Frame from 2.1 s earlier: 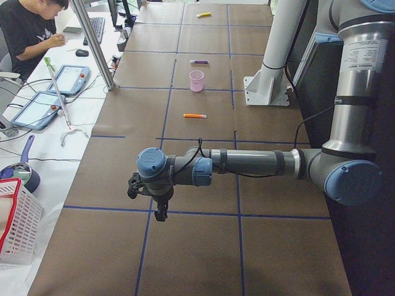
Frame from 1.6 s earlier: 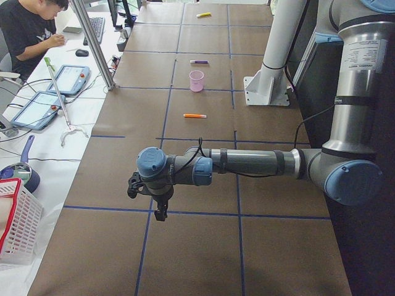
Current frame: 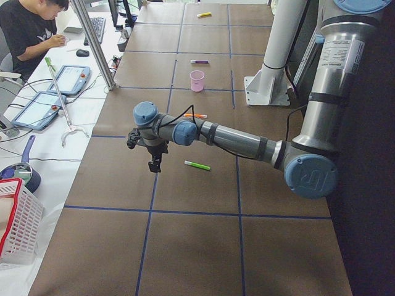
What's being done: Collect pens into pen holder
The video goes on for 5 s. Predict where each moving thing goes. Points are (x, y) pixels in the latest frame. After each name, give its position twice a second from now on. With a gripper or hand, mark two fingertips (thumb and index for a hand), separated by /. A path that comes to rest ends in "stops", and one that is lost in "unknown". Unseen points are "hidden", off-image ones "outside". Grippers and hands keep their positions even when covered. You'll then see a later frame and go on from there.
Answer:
robot's left gripper: (159, 171)/(166, 154) (164, 149)/(171, 134) (165, 147)/(172, 133) (168, 150)/(176, 137) (170, 165)/(177, 151) (175, 173)/(182, 159) (179, 169)/(186, 155) (185, 170)/(193, 157) (190, 171)/(197, 158) (191, 171)/(199, 158) (193, 173)/(200, 160)
robot's right gripper: (199, 2)/outside (200, 5)/(200, 0) (205, 13)/(204, 8) (208, 15)/(208, 10) stops

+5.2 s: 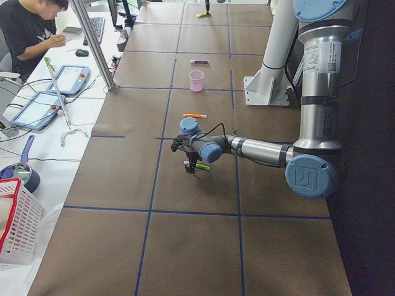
green pen: (197, 165) (197, 166) (196, 166) (196, 162) (187, 140) (181, 119) (177, 100) (173, 80) hidden (185, 62) hidden
robot's left gripper: (193, 173)/(200, 161) (195, 170)/(199, 165) (196, 169)/(198, 166) (196, 164)/(198, 162) (187, 144)/(188, 142) (175, 115)/(177, 113) (169, 95)/(171, 93) (170, 79)/(171, 77) (174, 72)/(176, 70) (185, 64)/(187, 62) (192, 66)/(194, 64)

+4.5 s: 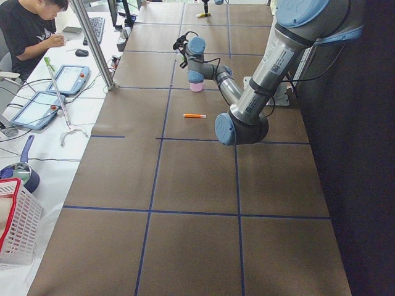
hand on the left: (62, 36)/(64, 39) (62, 36)/(65, 39) (63, 36)/(65, 39) (63, 36)/(65, 39) (62, 36)/(65, 38) (61, 36)/(64, 39) (58, 36)/(62, 40) (55, 35)/(60, 40) stops
hand on the right: outside outside outside outside outside outside outside (57, 34)/(64, 34) (54, 33)/(60, 35) (51, 32)/(56, 36) (49, 32)/(54, 35)
robot's left gripper: (186, 64)/(188, 62) (192, 66)/(194, 64) (188, 64)/(190, 62) (188, 71)/(190, 69) (188, 71)/(190, 69) (189, 71)/(191, 69) (187, 72)/(196, 63) (179, 71)/(188, 59) (169, 82)/(175, 69) (171, 100)/(178, 88) (171, 101)/(179, 89)

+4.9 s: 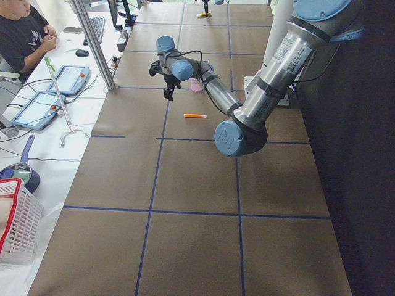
yellow pen: (204, 14) (204, 14) (204, 14) (204, 15) (201, 14) (198, 13) (193, 14) (188, 16) (192, 25) (198, 38) (197, 43)
hand on the left: (52, 35)/(56, 39) (59, 36)/(63, 39) (65, 37)/(70, 39) (65, 38)/(72, 40) (65, 38)/(72, 40) (65, 38)/(72, 40) (65, 38)/(72, 40) (65, 39)/(73, 41) stops
robot's left gripper: (171, 101)/(179, 89) (171, 101)/(179, 89) (172, 101)/(179, 89) (171, 100)/(179, 89) (171, 101)/(179, 89) (173, 104)/(180, 93) (181, 109)/(188, 98) (188, 112)/(194, 102) (188, 117)/(193, 106) stops
robot's right gripper: (207, 17)/(206, 12) (207, 17)/(206, 14) (206, 17)/(206, 15) (206, 17)/(206, 15) (206, 16)/(206, 16) (201, 16)/(201, 15) (192, 9)/(191, 8) (189, 14)/(190, 13) (193, 28)/(194, 27) (202, 41)/(202, 41) (206, 47)/(206, 47)

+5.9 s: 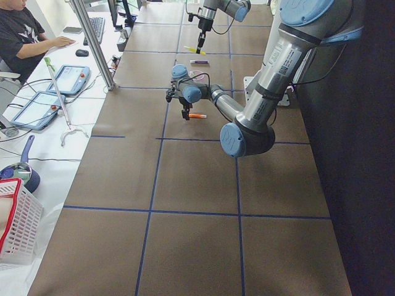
yellow pen: (195, 50) (192, 55) (188, 61) (188, 65) (190, 68) (193, 71) (194, 74) (195, 75) (196, 77) stops
hand on the left: (67, 39)/(76, 42) (61, 47)/(68, 48) (55, 55)/(61, 54) (52, 57)/(57, 55) (52, 54)/(57, 52) (52, 51)/(56, 50) (53, 51)/(59, 51) (56, 53)/(64, 55) (59, 54)/(68, 56) (63, 55)/(71, 58) (62, 49)/(70, 50)
robot's right gripper: (197, 54)/(197, 53) (193, 59)/(193, 58) (191, 65)/(190, 64) (190, 71)/(190, 70) (194, 75)/(193, 73) (194, 75)/(194, 74) (194, 75)/(194, 74) (194, 76)/(194, 74) (196, 76)/(194, 70) (190, 63)/(189, 57) (187, 51)/(188, 44)

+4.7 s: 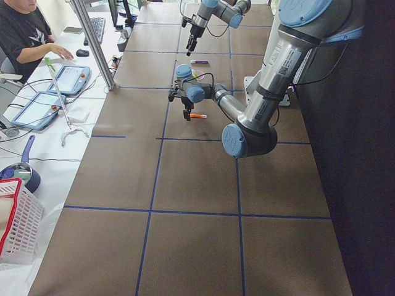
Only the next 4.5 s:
orange pen: (195, 115) (195, 115) (195, 115) (193, 113) (191, 111) (186, 99) (180, 76) (180, 65) (182, 57) (184, 60)
hand on the left: (64, 55)/(73, 58) (61, 44)/(68, 44) (58, 32)/(64, 31) (46, 22)/(51, 19) (33, 12)/(37, 8) (30, 15)/(33, 12) (39, 34)/(42, 34) (37, 40)/(40, 42) (31, 41)/(35, 44) (29, 42)/(33, 44)
robot's left gripper: (189, 121)/(192, 110) (188, 121)/(192, 110) (190, 121)/(192, 113) (191, 119)/(192, 115) (189, 117)/(190, 115) (180, 101)/(181, 99) (174, 77)/(176, 74) (171, 61)/(172, 58) (173, 53)/(174, 50) (180, 58)/(181, 56)
robot's right gripper: (187, 56)/(187, 50) (189, 51)/(190, 44) (191, 52)/(191, 44) (191, 52)/(191, 44) (190, 51)/(191, 44) (192, 55)/(193, 47) (193, 59)/(194, 51) (195, 64)/(196, 57) (197, 66)/(198, 59) (197, 66)/(198, 59)

